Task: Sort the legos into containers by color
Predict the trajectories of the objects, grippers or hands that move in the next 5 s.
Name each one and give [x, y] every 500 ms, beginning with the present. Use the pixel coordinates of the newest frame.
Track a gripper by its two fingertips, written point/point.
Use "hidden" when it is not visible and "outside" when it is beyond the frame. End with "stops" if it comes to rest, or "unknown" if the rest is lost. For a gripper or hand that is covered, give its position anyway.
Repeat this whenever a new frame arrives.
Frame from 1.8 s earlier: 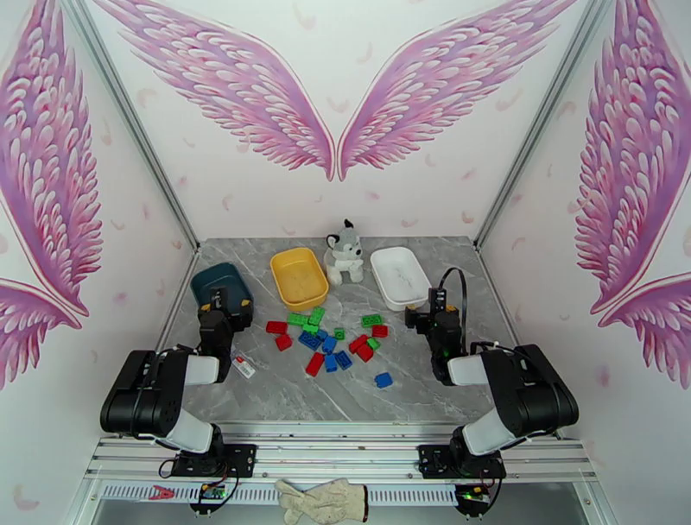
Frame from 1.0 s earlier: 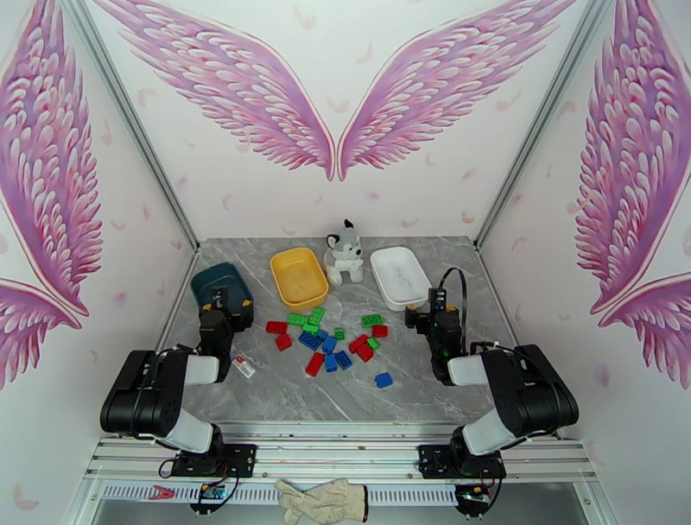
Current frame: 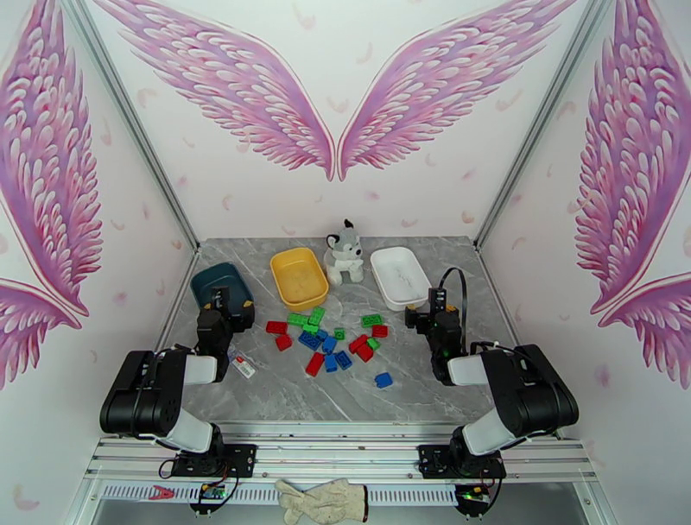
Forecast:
left gripper: [208, 306]/[249, 301] [195, 305]/[230, 291] [195, 304]/[225, 283] [250, 311]/[282, 302] [266, 319]/[293, 312] [277, 321]/[303, 316] [288, 323]/[313, 319] [298, 326]/[322, 323] [306, 329]/[330, 327] [313, 333]/[338, 331] [328, 319]/[352, 319]
right gripper: [411, 307]/[451, 307] [421, 295]/[455, 304] [416, 289]/[446, 303] [350, 332]/[380, 329] [340, 353]/[368, 349] [352, 364]/[377, 360] [363, 375]/[387, 371] [373, 382]/[394, 379] [377, 376]/[395, 374] [380, 371]/[395, 368] [391, 320]/[405, 320]

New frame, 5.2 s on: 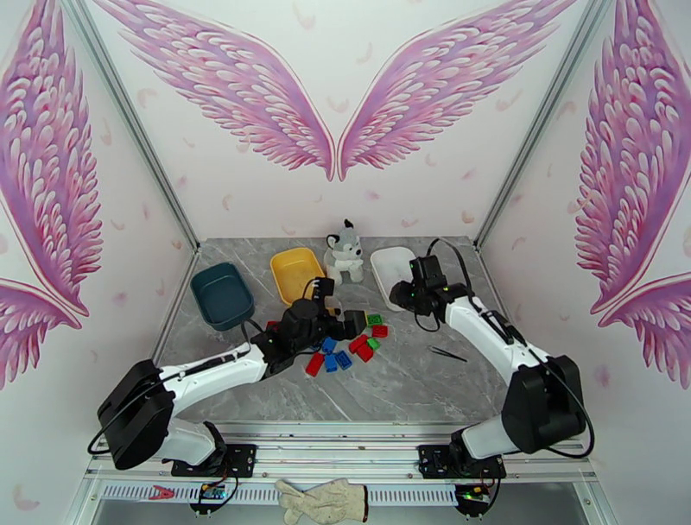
left gripper: [335, 312]/[358, 313] [326, 311]/[349, 313] [314, 312]/[337, 313] [300, 316]/[323, 313] [286, 320]/[309, 314] [281, 322]/[303, 314] [283, 323]/[306, 316] [295, 326]/[319, 322] [312, 326]/[335, 327] [321, 325]/[343, 329] [295, 322]/[317, 319]
right gripper: [395, 295]/[409, 296] [389, 281]/[408, 284] [377, 295]/[398, 296] [361, 328]/[380, 324] [345, 362]/[362, 352] [333, 368]/[350, 357] [331, 360]/[344, 353] [350, 348]/[361, 344] [372, 312]/[386, 311] [385, 286]/[400, 287] [358, 324]/[373, 321]

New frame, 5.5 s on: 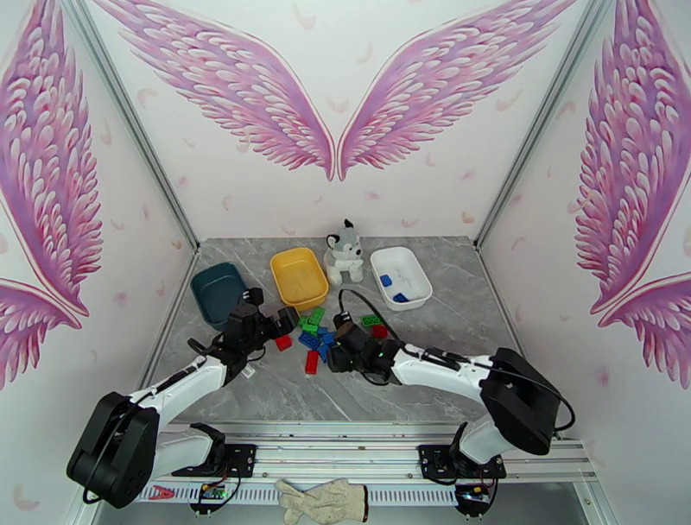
blue lego brick: [325, 353] hidden hidden hidden hidden hidden [393, 284] stops
red square lego brick: hidden hidden hidden hidden [365, 352] [365, 352] [365, 352] [365, 352] hidden [379, 360] [380, 360]
left gripper: [269, 318]/[292, 309] [269, 318]/[292, 309] [270, 319]/[293, 310] [292, 322]/[316, 318] [315, 327]/[338, 328] [333, 332]/[355, 338] [316, 325]/[338, 326] [289, 318]/[312, 314] [280, 317]/[303, 310] stops
right gripper: [330, 362]/[345, 355] [322, 365]/[339, 355] [320, 356]/[331, 350] [355, 337]/[367, 333] [383, 310]/[394, 309] [392, 278]/[406, 280] [372, 291]/[389, 291] [339, 324]/[358, 321] [326, 343]/[346, 337] [324, 342]/[345, 334] [324, 339]/[343, 332]

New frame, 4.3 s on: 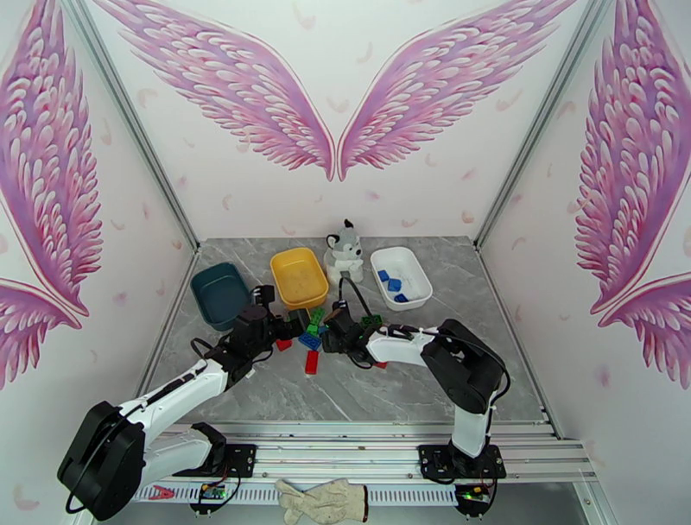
left gripper: [280, 317]/[303, 310] [280, 317]/[303, 310] [280, 317]/[303, 310] [289, 319]/[313, 315] [312, 325]/[336, 326] [336, 332]/[357, 338] [306, 324]/[328, 324] [277, 317]/[299, 310] [271, 315]/[294, 307] stops
right gripper: [325, 344]/[345, 336] [323, 339]/[343, 332] [327, 339]/[342, 332] [340, 332]/[352, 327] [367, 314]/[380, 311] [391, 278]/[407, 279] [360, 302]/[376, 300] [329, 326]/[345, 322] [319, 333]/[335, 327] [314, 332]/[330, 326] [314, 330]/[326, 324]

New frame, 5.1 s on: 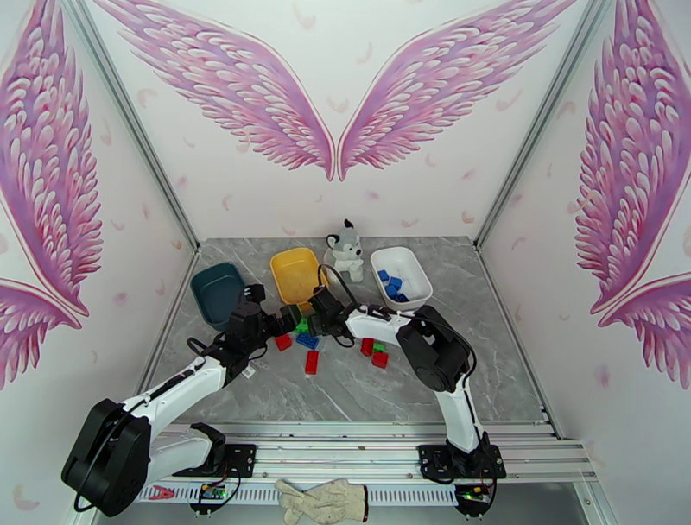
left gripper: [271, 315]/[294, 307] [278, 316]/[301, 309] [314, 320]/[336, 321] [325, 323]/[347, 327] [298, 318]/[322, 315] [267, 315]/[289, 307] [248, 313]/[270, 301] [248, 313]/[270, 301] [249, 313]/[271, 302] [282, 316]/[305, 310] [297, 321]/[320, 320]
right gripper: [314, 329]/[325, 324] [329, 325]/[340, 321] [373, 301]/[384, 299] [388, 280]/[404, 281] [368, 283]/[387, 284] [328, 320]/[345, 315] [298, 348]/[314, 338] [301, 347]/[312, 338] [303, 347]/[314, 338] [343, 319]/[355, 313] [362, 314]/[377, 310]

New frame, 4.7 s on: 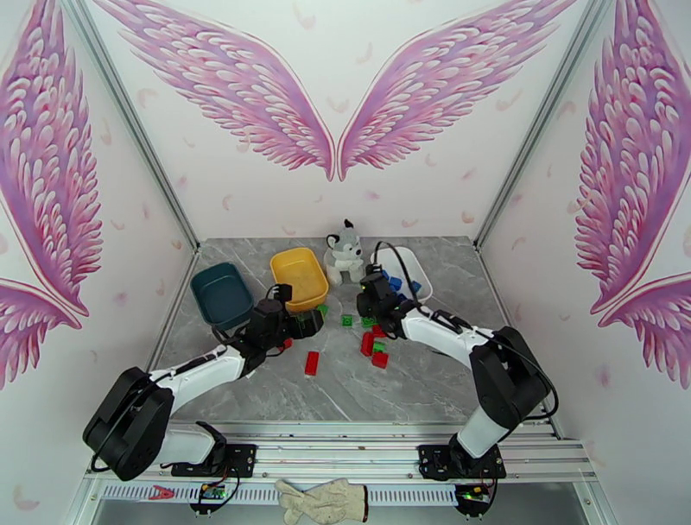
long red lego brick: [311, 363] [311, 363] [311, 363] [311, 363] hidden hidden hidden hidden [301, 292] [307, 292] [312, 292]
left gripper: [295, 317]/[318, 313] [299, 324]/[322, 324] [303, 332]/[325, 334] [307, 340]/[328, 345] [303, 364]/[324, 369] [307, 363]/[317, 366] [297, 336]/[309, 338] [292, 302]/[309, 302] [287, 281]/[309, 279] [281, 309]/[302, 309] [275, 338]/[295, 338]
right gripper: [360, 308]/[371, 304] [364, 318]/[380, 315] [369, 327]/[389, 327] [374, 337]/[397, 338] [360, 348]/[383, 347] [357, 339]/[381, 338] [340, 317]/[364, 317] [329, 320]/[353, 318] [320, 323]/[344, 320] stops

